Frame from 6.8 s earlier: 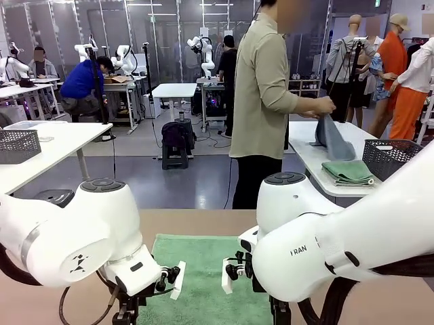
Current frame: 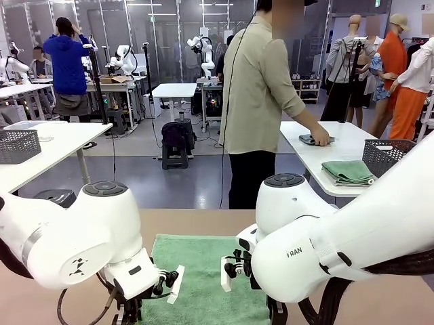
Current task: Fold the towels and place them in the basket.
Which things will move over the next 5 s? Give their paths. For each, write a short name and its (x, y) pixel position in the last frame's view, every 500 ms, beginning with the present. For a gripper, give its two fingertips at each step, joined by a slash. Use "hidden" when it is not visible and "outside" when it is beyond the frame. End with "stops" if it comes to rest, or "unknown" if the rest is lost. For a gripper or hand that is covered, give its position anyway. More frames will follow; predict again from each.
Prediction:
green towel: (205, 284) (205, 284) (205, 284) (204, 283) (204, 282) (203, 281) (203, 280) (205, 278) (207, 274) stops
robot's left gripper: outside/(138, 321) outside/(139, 322) outside (138, 324)/(138, 324) (137, 312)/(137, 312) (134, 304)/(134, 303) (133, 296)/(133, 295) (132, 291)/(132, 290) (135, 288)/(135, 288) (143, 263)/(143, 263) (151, 257)/(152, 256)
robot's right gripper: (271, 309)/outside (271, 309)/outside (271, 309)/outside (271, 310)/outside (270, 309)/outside (266, 301)/(267, 314) (272, 297)/(273, 306) (273, 297)/(274, 306) (274, 291)/(275, 300) (269, 266)/(270, 273) (266, 266)/(267, 272)

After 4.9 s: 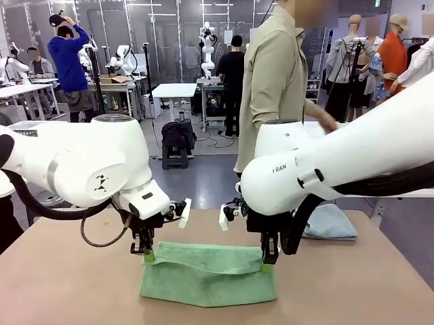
green towel: (209, 275) (210, 271) (211, 266) (211, 264) stops
robot's left gripper: (150, 258)/(150, 258) (155, 250)/(155, 250) (161, 238)/(161, 237) (163, 238)/(164, 236) (161, 243)/(162, 233) (160, 235)/(160, 218) (148, 228)/(150, 207) (113, 221)/(121, 202) (93, 225)/(104, 208) (94, 231)/(106, 213) (94, 231)/(105, 213)
robot's right gripper: (266, 265)/(266, 271) (269, 259)/(269, 264) (266, 243)/(265, 248) (263, 241)/(262, 246) (266, 243)/(265, 251) (268, 229)/(264, 247) (277, 219)/(264, 235) (302, 229)/(275, 232) (297, 245)/(268, 241) (298, 247)/(269, 244) (296, 255)/(265, 248)

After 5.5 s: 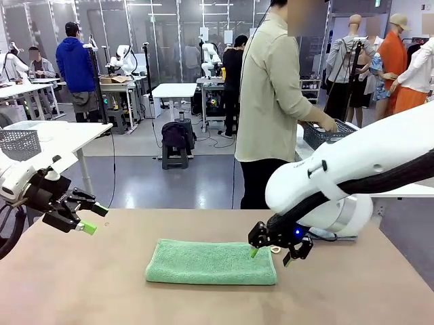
green towel: (212, 263) (212, 263) (212, 263) (212, 263) (212, 263) (212, 263) (215, 262) (218, 262) (218, 262) (206, 265) (196, 267)
robot's right gripper: (284, 265)/(254, 255) (282, 264)/(252, 255) (279, 263)/(251, 255) (275, 264)/(255, 258) (274, 264)/(255, 259) (268, 264)/(261, 263) (265, 264)/(264, 264) (267, 262)/(266, 262) (271, 245)/(270, 245) (245, 242)/(244, 242) (208, 236)/(206, 236)

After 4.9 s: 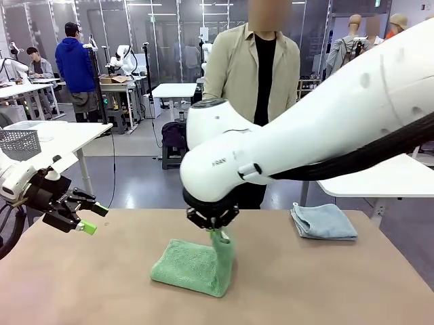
robot's right gripper: (216, 237)/(214, 237) (184, 241)/(182, 241) (179, 245)/(178, 245) (177, 249)/(165, 247) (178, 248)/(163, 246) (217, 245)/(200, 244) (249, 236)/(231, 235) (244, 240)/(226, 239) (244, 239)/(226, 238) (244, 239)/(226, 238) (227, 253)/(211, 249)

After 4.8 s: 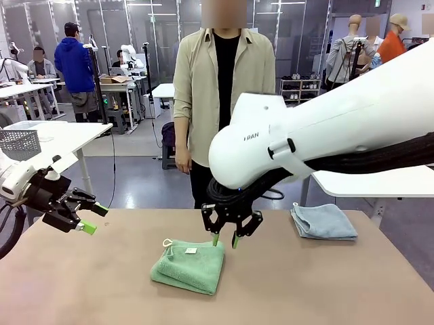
green towel: (189, 267) (189, 267) (189, 267) (189, 267) (189, 267) (189, 267) (189, 266) (189, 266) (206, 254) (248, 225) (277, 207)
robot's right gripper: (234, 245)/(217, 242) (226, 264)/(211, 258) (227, 275)/(213, 267) (222, 274)/(209, 266) (219, 271)/(211, 266) (216, 269)/(213, 268) (216, 268)/(214, 267) (216, 268)/(214, 268) (223, 250)/(222, 249) (261, 200)/(260, 200) (293, 176)/(291, 176)

